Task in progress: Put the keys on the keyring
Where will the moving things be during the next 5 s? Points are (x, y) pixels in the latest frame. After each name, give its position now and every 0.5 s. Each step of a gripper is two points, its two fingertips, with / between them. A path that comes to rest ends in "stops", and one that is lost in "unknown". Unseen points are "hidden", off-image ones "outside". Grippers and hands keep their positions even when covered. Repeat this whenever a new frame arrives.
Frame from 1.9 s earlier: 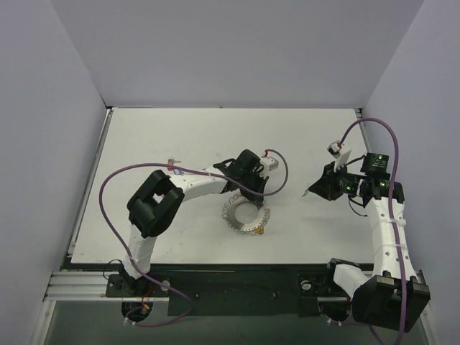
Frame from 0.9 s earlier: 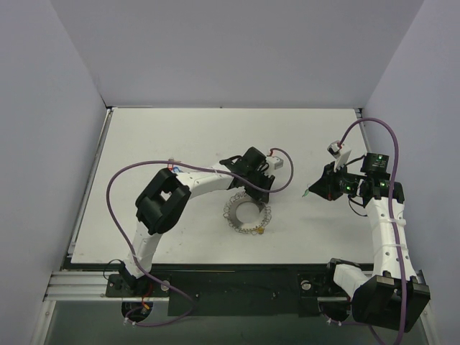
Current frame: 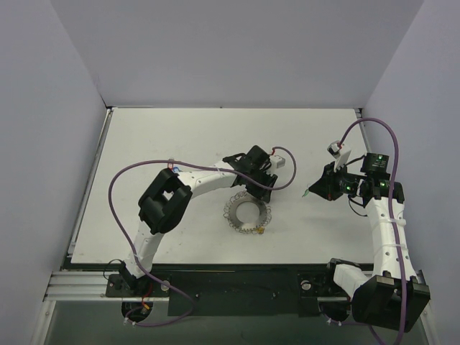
metal keyring disc with yellow tag: (247, 213) (247, 213) (247, 213) (247, 213) (248, 213) (243, 216) (251, 216) (259, 219) (263, 219) (262, 214) (259, 209)
key with green tag: (306, 192) (306, 192) (306, 192) (306, 192) (306, 192) (304, 195) (287, 213) (289, 216) stops
robot's left gripper: (263, 199)/(268, 202) (262, 199)/(267, 202) (262, 200)/(267, 203) (264, 201)/(267, 203) (265, 203)/(265, 203) (263, 204)/(263, 204) (255, 201)/(255, 201) (254, 199)/(254, 199) (260, 206)/(260, 206) (262, 201)/(262, 201) (262, 187)/(262, 187)
robot's right gripper: (310, 189)/(311, 188) (310, 189)/(311, 188) (310, 189)/(311, 188) (310, 189)/(311, 188) (310, 189)/(311, 188) (309, 190)/(310, 189) (291, 209)/(291, 207) (289, 213)/(289, 211) (293, 215)/(293, 213) stops

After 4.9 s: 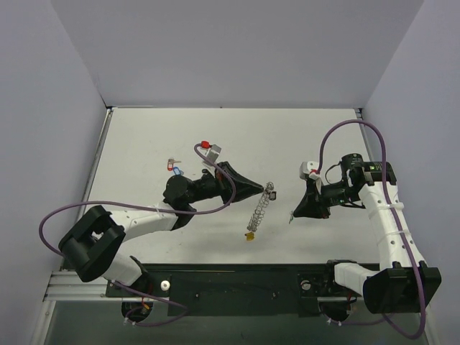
metal keyring disc with yellow tag: (260, 209) (254, 206) (257, 215) (257, 215) (257, 220) (250, 223) (241, 225) (241, 224) (240, 224) (245, 227) (255, 233)
key with green tag: (292, 217) (292, 219) (291, 218) (294, 219) (295, 216) (301, 207) (304, 205) (300, 200) (298, 196) hidden hidden
robot's left gripper: (263, 188)/(263, 188) (261, 188)/(261, 188) (259, 199)/(259, 199) (254, 199)/(254, 199) (258, 203)/(258, 203) (263, 202)/(263, 202) (251, 199)/(251, 199) (250, 200)/(250, 200) (250, 199)/(250, 199) (249, 197)/(249, 197) (256, 219)/(256, 219)
robot's right gripper: (294, 215)/(294, 213) (294, 215)/(294, 213) (294, 216)/(294, 214) (296, 215)/(297, 213) (298, 214)/(298, 212) (305, 203)/(306, 202) (309, 203)/(310, 202) (301, 194)/(302, 194) (297, 191)/(299, 190) (298, 183)/(302, 181) (285, 225)/(283, 203)

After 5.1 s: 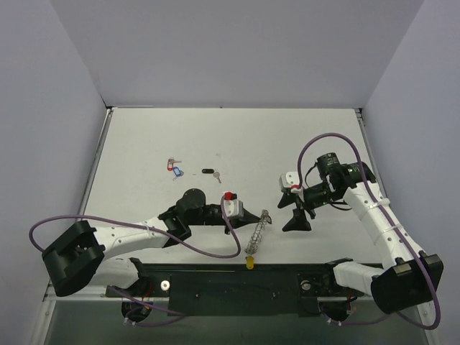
metal keyring disc with yellow tag: (257, 234) (267, 233) (267, 233) (268, 232) (270, 232) (270, 232) (271, 233) (272, 233) stops
robot's left gripper: (259, 220)/(259, 220) (269, 219)/(269, 219) (270, 218)/(270, 218) (270, 219)/(270, 219) (271, 219)/(271, 219) (264, 206)/(266, 216) (263, 211)/(265, 221) (272, 217)/(273, 225) (275, 219)/(276, 224) (276, 221)/(276, 223) (278, 220)/(278, 220)
robot's right gripper: (283, 229)/(278, 208) (277, 230)/(272, 216) (274, 229)/(271, 219) (272, 224)/(271, 221) (272, 223)/(271, 221) (274, 223)/(274, 221) (279, 223)/(278, 221) stops

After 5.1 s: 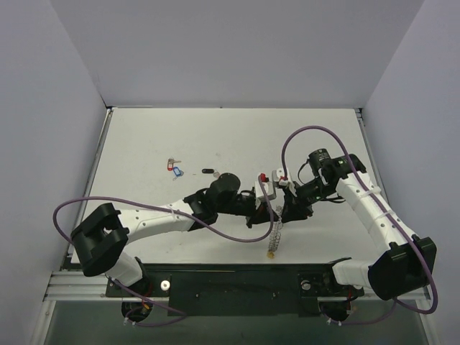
metal keyring disc with yellow tag: (275, 231) (265, 233) (270, 231) stops
robot's left gripper: (278, 219)/(278, 219) (269, 221)/(269, 221) (271, 220)/(271, 220) (274, 219)/(274, 219) (268, 213)/(270, 220) (264, 209)/(267, 218) (271, 210)/(273, 217) (274, 212)/(275, 216) stops

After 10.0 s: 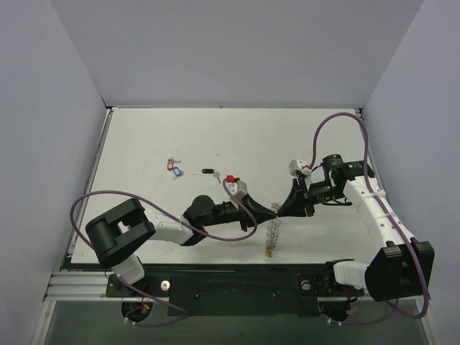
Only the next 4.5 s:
metal keyring disc with yellow tag: (273, 228) (269, 227) (268, 227) (263, 232) (266, 232) (268, 233) stops

